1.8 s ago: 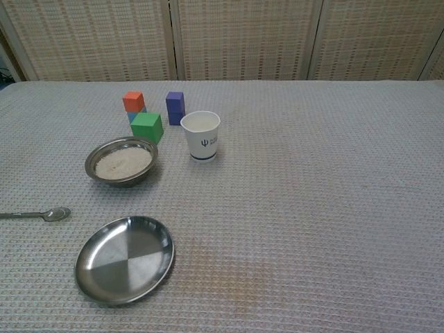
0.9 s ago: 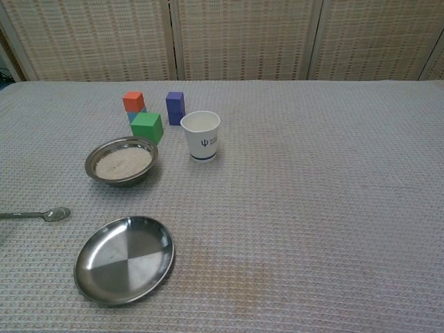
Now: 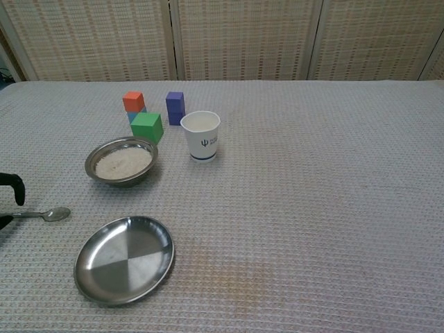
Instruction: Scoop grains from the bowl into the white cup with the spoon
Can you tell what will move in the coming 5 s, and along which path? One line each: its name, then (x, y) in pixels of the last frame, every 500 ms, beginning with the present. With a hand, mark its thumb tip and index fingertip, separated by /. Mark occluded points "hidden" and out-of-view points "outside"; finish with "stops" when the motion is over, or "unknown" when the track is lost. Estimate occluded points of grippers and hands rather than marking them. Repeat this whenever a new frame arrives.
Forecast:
clear plastic spoon: (35, 215) (35, 215) (34, 216) (30, 218) (21, 210) (14, 191) (29, 161) (60, 141) (83, 141) (98, 135) (102, 137)
left robot hand: (12, 218)/(20, 204) (14, 220)/(20, 209) (15, 222)/(19, 213) (12, 222)/(14, 214) (5, 214)/(7, 206) (0, 195)/(1, 186) (10, 163)/(12, 155) (41, 141)/(45, 133) (64, 137)/(68, 129) (80, 129)/(84, 122) (85, 130)/(90, 123)

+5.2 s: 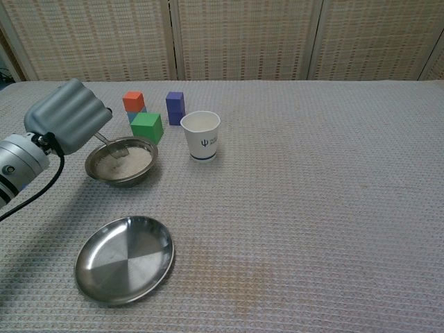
clear plastic spoon: (103, 139) (109, 148) (100, 148) (94, 141) (96, 146) (118, 127) (141, 109) (157, 111) (164, 113) (174, 109) (178, 105)
left robot hand: (86, 133)/(90, 126) (91, 142)/(96, 136) (84, 145)/(88, 138) (77, 139)/(80, 132) (77, 146)/(79, 140) (97, 130)/(98, 124) (123, 112)/(124, 107) (141, 113)/(142, 108) (149, 113)/(149, 108) (158, 108)/(160, 101) (163, 101)/(166, 94)

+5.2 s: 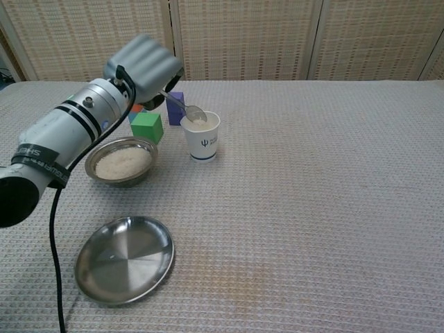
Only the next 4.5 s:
clear plastic spoon: (179, 103) (182, 100) (180, 89) (169, 106) (158, 184) (152, 225) (134, 237) (129, 237) stops
left robot hand: (163, 99)/(166, 92) (165, 93)/(169, 87) (162, 83)/(165, 76) (148, 105)/(151, 96) (136, 186)/(140, 177) (131, 225)/(135, 217) (116, 235)/(119, 227) (111, 231)/(119, 223) (103, 211)/(124, 194) (92, 182)/(120, 153)

